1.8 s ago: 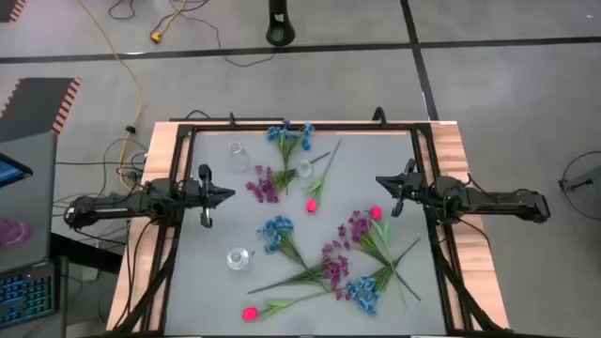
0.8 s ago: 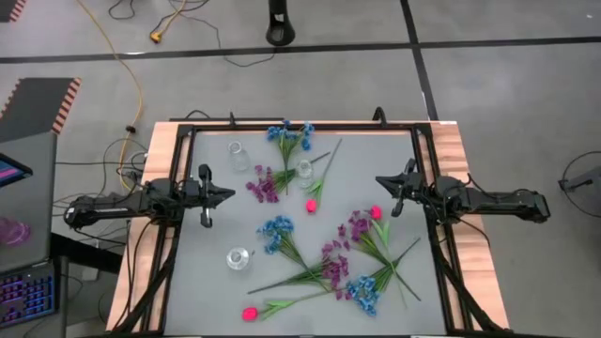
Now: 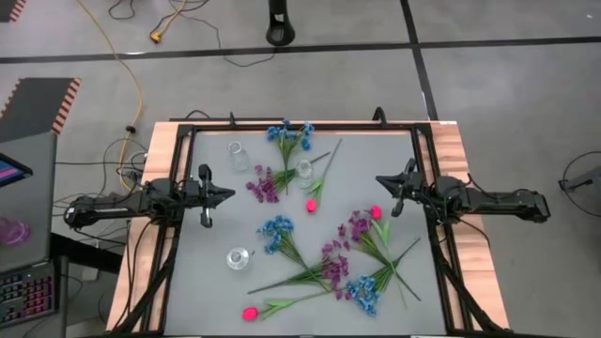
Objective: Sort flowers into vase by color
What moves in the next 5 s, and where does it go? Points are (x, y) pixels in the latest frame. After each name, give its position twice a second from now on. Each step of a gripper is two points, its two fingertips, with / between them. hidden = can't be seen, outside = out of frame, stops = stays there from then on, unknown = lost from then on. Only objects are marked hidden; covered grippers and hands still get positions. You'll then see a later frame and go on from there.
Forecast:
pink tulip: (386, 248) (386, 248) (386, 248) (386, 248) (386, 248) (386, 248) (386, 248) (386, 248) (386, 247) (385, 246) (382, 232)
robot's right gripper: (376, 178)/(376, 177) (379, 173)/(379, 172) (384, 172)/(387, 161) (386, 175)/(389, 162) (382, 198)/(387, 190) (381, 223)/(390, 215) (383, 237)/(393, 229) (381, 242)/(392, 234) (382, 244)/(389, 238) (385, 241)/(386, 240) (382, 231)/(383, 230)

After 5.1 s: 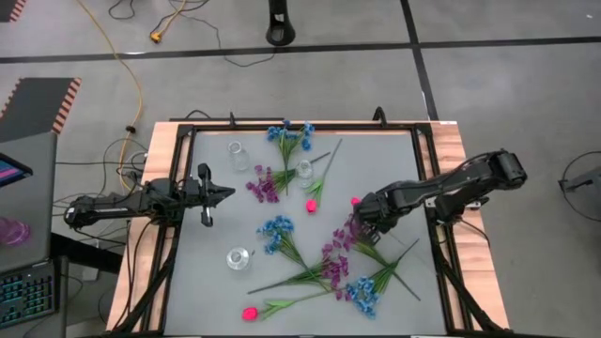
pink tulip: (381, 228) (366, 201) (337, 183) (308, 165) (283, 180) (264, 204) (250, 226) (245, 232) stops
robot's right gripper: (381, 226)/(382, 225) (358, 199)/(358, 198) (321, 180)/(321, 178) (299, 162)/(299, 161) (272, 183)/(272, 182) (256, 208)/(256, 206) (239, 231)/(238, 229) (238, 234)/(238, 232) (238, 234)/(238, 231) (240, 239)/(240, 230) (248, 234)/(249, 220)

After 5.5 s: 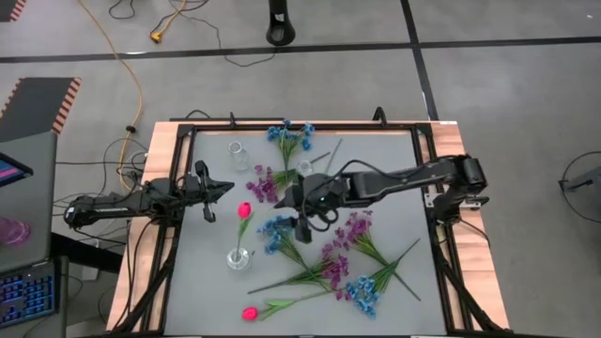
robot's left gripper: (234, 185)/(234, 185) (232, 178)/(232, 179) (224, 156)/(227, 160) (247, 143)/(252, 147) (268, 132)/(273, 135) (277, 142)/(283, 145) (278, 151)/(284, 153) (279, 152)/(285, 155) (283, 159)/(289, 162) stops
robot's right gripper: (276, 223)/(276, 207) (303, 189)/(305, 174) (316, 164)/(321, 152) stops

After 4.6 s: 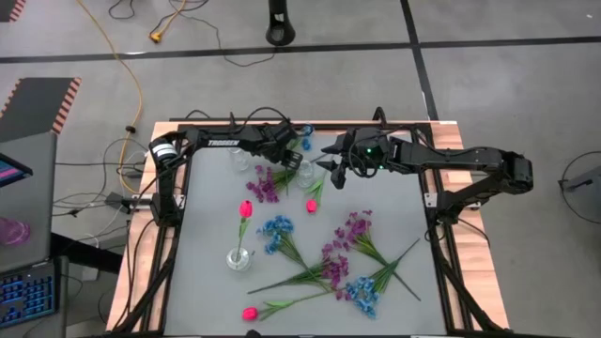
blue flower bunch: (288, 146) (296, 146) (304, 144) (314, 124) (304, 86) (260, 75) (234, 91) (231, 98) (236, 102) (241, 107) (241, 113)
robot's left gripper: (283, 158)/(289, 161) (285, 160)/(290, 162) (289, 160)/(289, 161) (304, 140)/(304, 140) (290, 96)/(290, 96) (251, 98)/(251, 99) (236, 109)/(237, 109) (232, 115)/(233, 115) (236, 118)/(236, 118) (241, 124)/(242, 124) (239, 126)/(241, 128)

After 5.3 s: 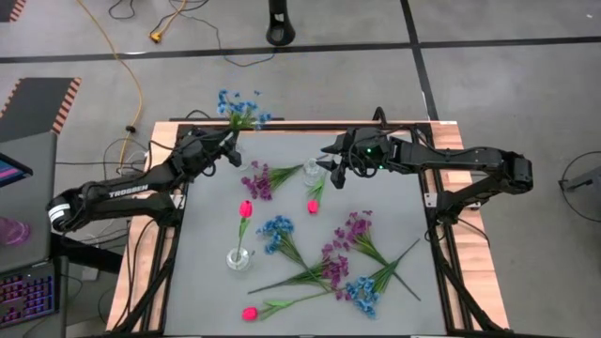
robot's left gripper: (233, 129)/(238, 133) (226, 135)/(233, 141) (227, 150)/(232, 156) stops
robot's right gripper: (316, 162)/(321, 151) (316, 162)/(321, 151) (316, 141)/(321, 128) (307, 133)/(310, 120) (287, 146)/(289, 135) (284, 161)/(286, 150) (282, 168)/(282, 157) (277, 171)/(278, 159) (276, 176)/(277, 164) (278, 181)/(278, 169) (276, 190)/(276, 178)

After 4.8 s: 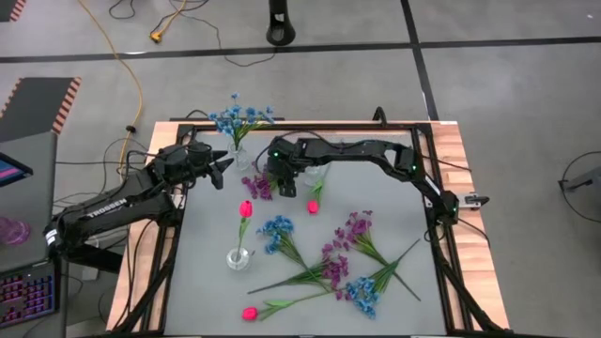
purple flower bunch: (274, 178) (274, 178) (274, 177) (280, 175) (288, 167) (295, 154) (310, 139) (315, 129) (327, 133) stops
clear glass vase: (312, 172) (312, 172) (312, 172) (318, 182) (321, 188) stops
pink tulip: (320, 183) (320, 183) (322, 183) (331, 190) (337, 195) stops
robot's right gripper: (277, 186)/(277, 175) (278, 191)/(279, 180) (279, 187)/(279, 184) (280, 182)/(280, 181) (282, 174)/(282, 173) (293, 159)/(293, 158) (311, 145)/(312, 144) (319, 140)/(319, 139) (331, 143)/(331, 142) (326, 148)/(326, 147) (330, 143)/(330, 142)

